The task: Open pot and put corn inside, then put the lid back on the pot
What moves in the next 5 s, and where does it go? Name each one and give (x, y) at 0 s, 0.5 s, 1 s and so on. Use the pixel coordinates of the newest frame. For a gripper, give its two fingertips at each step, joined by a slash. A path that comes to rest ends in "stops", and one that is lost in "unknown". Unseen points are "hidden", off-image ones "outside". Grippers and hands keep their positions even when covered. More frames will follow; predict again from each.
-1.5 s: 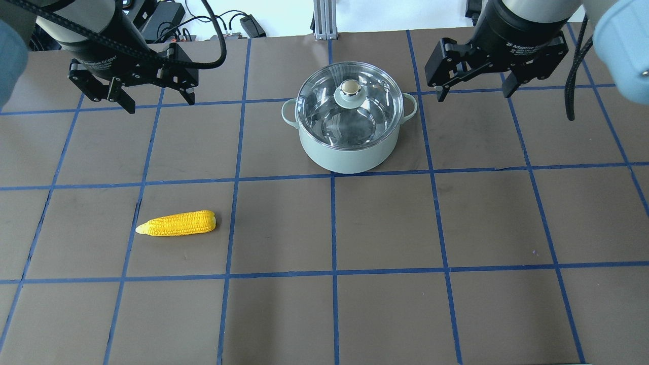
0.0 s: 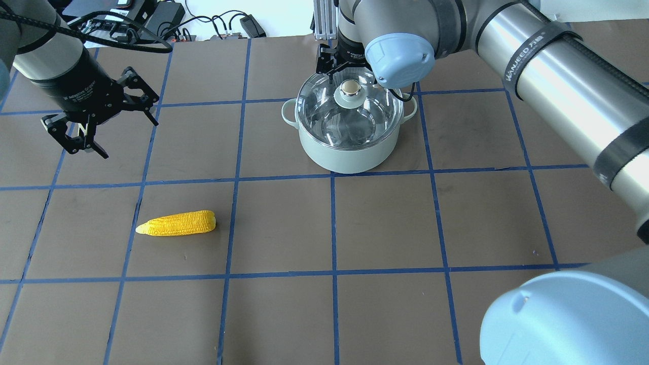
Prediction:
yellow corn cob: (178, 224) (178, 224) (178, 224) (178, 224) (178, 224) (178, 224) (178, 227) (178, 225) (164, 205) (145, 178) (181, 142)
glass pot lid: (350, 104) (350, 104) (350, 103) (357, 87) (409, 84) (473, 112) (480, 116) stops
robot's left gripper: (104, 157)/(146, 125) (117, 181)/(150, 145) (146, 193)/(161, 156) (164, 216)/(172, 181) (169, 235)/(176, 200) (175, 233)/(182, 200) (177, 247)/(187, 214) (179, 240)/(187, 208) (181, 238)/(185, 222) (152, 201)/(157, 185) (164, 141)/(168, 127)
robot's right gripper: (334, 81)/(374, 81) (334, 85)/(371, 85) (342, 87)/(362, 88) (354, 65)/(376, 64) (430, 69)/(459, 66) (463, 90)/(493, 87) stops

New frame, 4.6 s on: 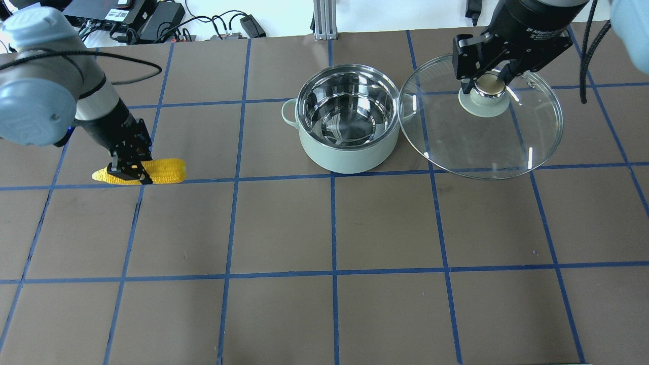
yellow corn cob: (141, 172) (192, 134) (242, 96) (290, 63) (308, 75) (326, 87) (342, 96) (352, 117) stops
glass pot lid: (481, 116) (481, 116) (481, 116) (482, 116) (482, 116) (482, 116) (482, 116) (482, 116) (483, 115) (478, 112) (413, 100)
robot's left gripper: (149, 184)/(153, 171) (173, 133)/(177, 119) (240, 92)/(240, 78) (297, 72)/(296, 59) (331, 89)/(331, 76) (343, 103)/(342, 90) (347, 103)/(346, 92) (353, 106)/(352, 86) (351, 104)/(350, 68) (324, 85)/(333, 47) (225, 78)/(249, 41)
robot's right gripper: (466, 90)/(496, 87) (466, 90)/(496, 87) (466, 90)/(497, 87) (466, 90)/(496, 87) (466, 90)/(496, 87) (466, 90)/(496, 87) (467, 90)/(497, 87) (467, 90)/(497, 87) (467, 89)/(497, 87) (464, 88)/(494, 85) (419, 69)/(445, 67)

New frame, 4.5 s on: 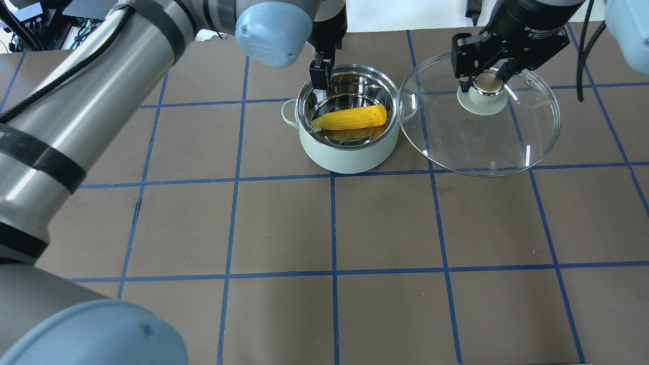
glass pot lid: (480, 113) (415, 100) (354, 89) (351, 95) (350, 100) (350, 102) (350, 103) stops
robot's left gripper: (326, 86)/(334, 48) (229, 78)/(252, 40) (125, 84)/(171, 58) (97, 85)/(151, 72) (96, 87)/(151, 77) (137, 93)/(191, 85) (146, 124)/(202, 117) (140, 124)/(199, 117) (139, 125)/(198, 118) (148, 125)/(206, 116) (148, 123)/(206, 115)
robot's right gripper: (465, 88)/(494, 85) (421, 69)/(448, 67) (350, 66)/(373, 67) (343, 73)/(364, 74) (344, 80)/(365, 82) (344, 81)/(365, 83) (343, 82)/(364, 84) (343, 84)/(364, 86) (343, 85)/(364, 87) (344, 88)/(364, 90) (344, 91)/(365, 93)

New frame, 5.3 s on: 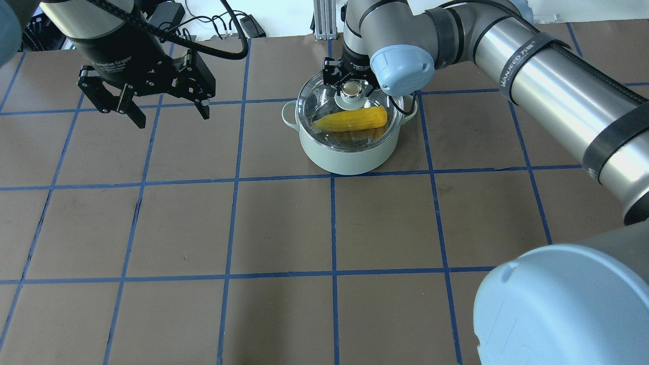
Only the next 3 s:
robot's right gripper: (341, 91)/(369, 93) (338, 81)/(379, 84) (389, 85)/(438, 85) (433, 90)/(494, 90) (440, 91)/(502, 89) stops

